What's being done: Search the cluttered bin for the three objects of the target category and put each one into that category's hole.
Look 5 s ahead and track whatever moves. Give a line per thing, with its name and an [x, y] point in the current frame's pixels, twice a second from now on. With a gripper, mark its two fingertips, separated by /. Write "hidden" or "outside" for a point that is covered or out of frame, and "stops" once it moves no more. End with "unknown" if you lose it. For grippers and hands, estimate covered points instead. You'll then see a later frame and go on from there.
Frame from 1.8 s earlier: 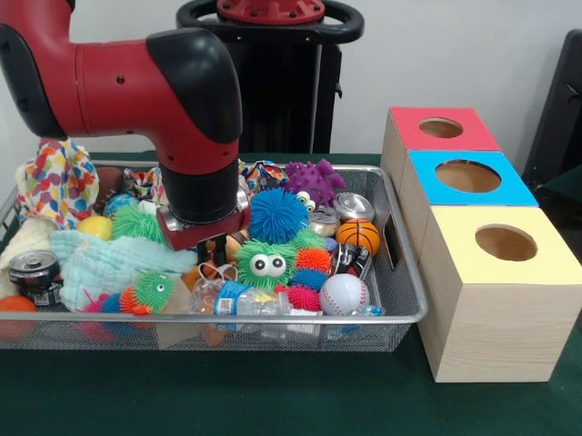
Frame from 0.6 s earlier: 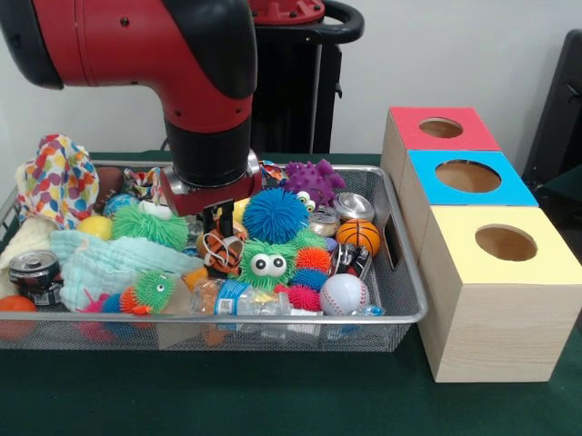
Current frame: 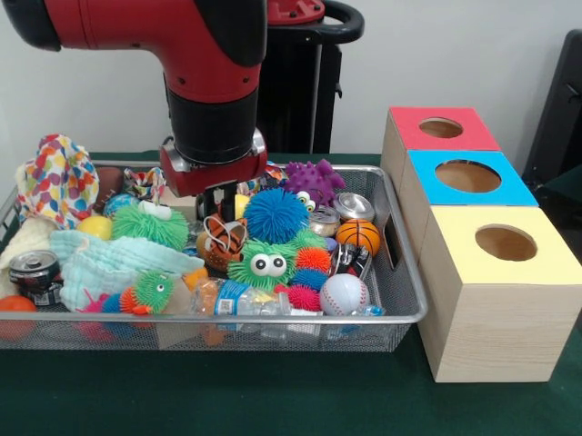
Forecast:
orange tiger-striped cloth: [226, 238] [233, 221] [242, 202] [259, 177] [275, 158] [291, 135] [303, 118] [314, 106] [324, 96] [340, 88] [357, 79]
gripper: [219, 227]/[219, 227] [219, 217]/[219, 217] [231, 193]/[231, 193] [248, 168]/[248, 168] [265, 147]/[265, 147] [280, 125]/[280, 125] [293, 108]/[293, 108] [304, 94]/[304, 94] [315, 84]/[315, 84] [330, 78]/[330, 78] [349, 65]/[349, 65]

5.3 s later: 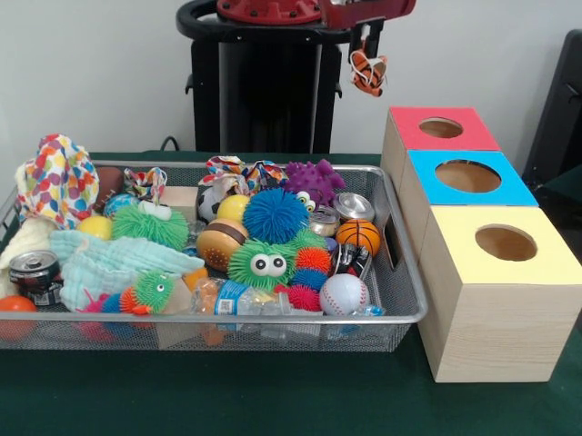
orange tiger-striped cloth: [368, 73] [380, 62] [399, 67] [400, 73] [401, 76] [400, 81] [402, 88] [408, 92] [417, 92] [416, 90] [410, 90]
gripper: [358, 62]/[358, 62] [371, 51]/[371, 51] [392, 59]/[392, 59] [392, 65]/[392, 65] [394, 68]/[394, 68] [393, 74]/[393, 74] [394, 80]/[394, 80] [401, 86]/[401, 86] [412, 85]/[412, 85] [409, 83]/[409, 83] [404, 83]/[404, 83]

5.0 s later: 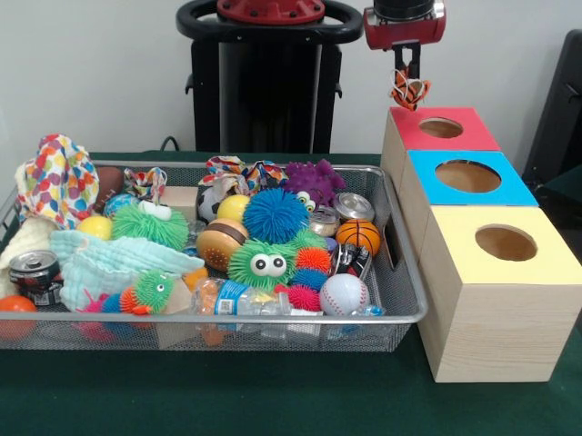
orange tiger-striped cloth: [410, 90] [416, 91] [419, 91] [422, 91] [429, 90] [436, 90] [443, 97] [453, 108] [454, 112] [450, 112] [443, 112]
gripper: [404, 83]/[404, 83] [411, 84]/[411, 84] [412, 83]/[412, 83] [416, 83]/[416, 83] [423, 83]/[423, 83] [429, 83]/[429, 83] [439, 87]/[439, 87] [447, 101]/[447, 101] [449, 104]/[449, 104] [447, 104]/[447, 104] [439, 105]/[439, 105]

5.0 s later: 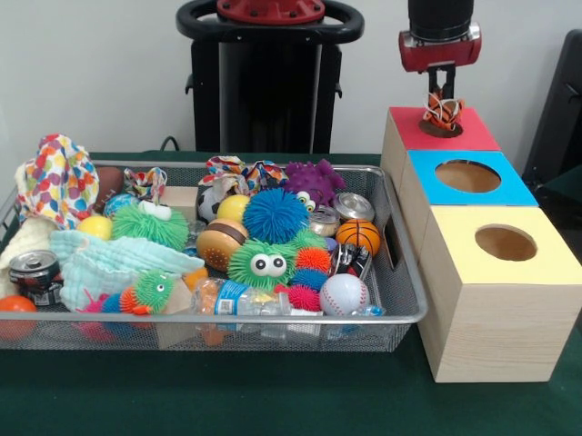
orange tiger-striped cloth: [443, 112] [439, 115] [430, 121] [434, 122] [438, 124] [439, 128] [438, 134] [437, 140] [437, 142] hidden hidden
gripper: [439, 105]/[439, 105] [434, 107]/[434, 107] [424, 115]/[424, 115] [428, 120]/[428, 120] [433, 127]/[433, 127] [435, 131]/[435, 131] [434, 138]/[434, 138] [434, 147]/[434, 147] [435, 149]/[435, 149] [437, 154]/[437, 154] [435, 157]/[435, 157]

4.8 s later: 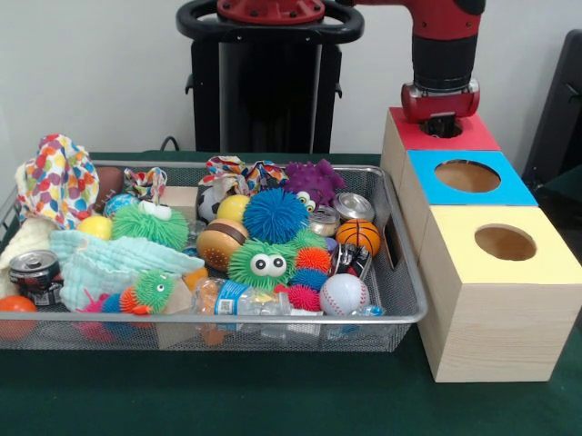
gripper: [436, 156]/[436, 156] [433, 158]/[433, 158] [435, 161]/[429, 161] [439, 165]/[422, 166] [438, 165]/[421, 166] [430, 166]/[426, 166] [430, 166]/[426, 166] [429, 165]/[425, 165] [427, 147]/[426, 147] [428, 131]/[428, 131] [428, 129]/[428, 129]

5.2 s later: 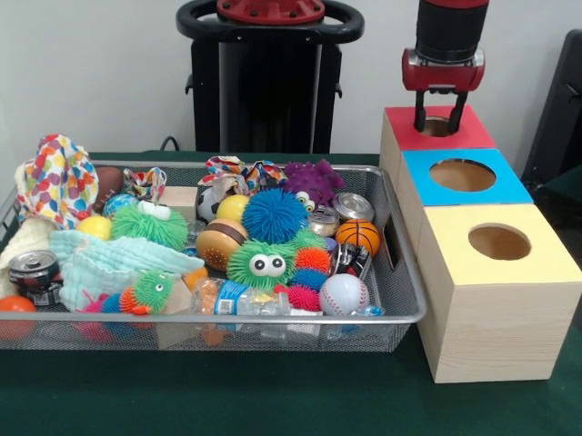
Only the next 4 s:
gripper: [433, 129]/[424, 129] [443, 128]/[418, 129] [443, 128]/[417, 128] [422, 127]/[422, 127] [429, 123]/[429, 123] [446, 91]/[446, 91] [452, 78]/[452, 78] [452, 81]/[452, 81] [451, 84]/[451, 84]

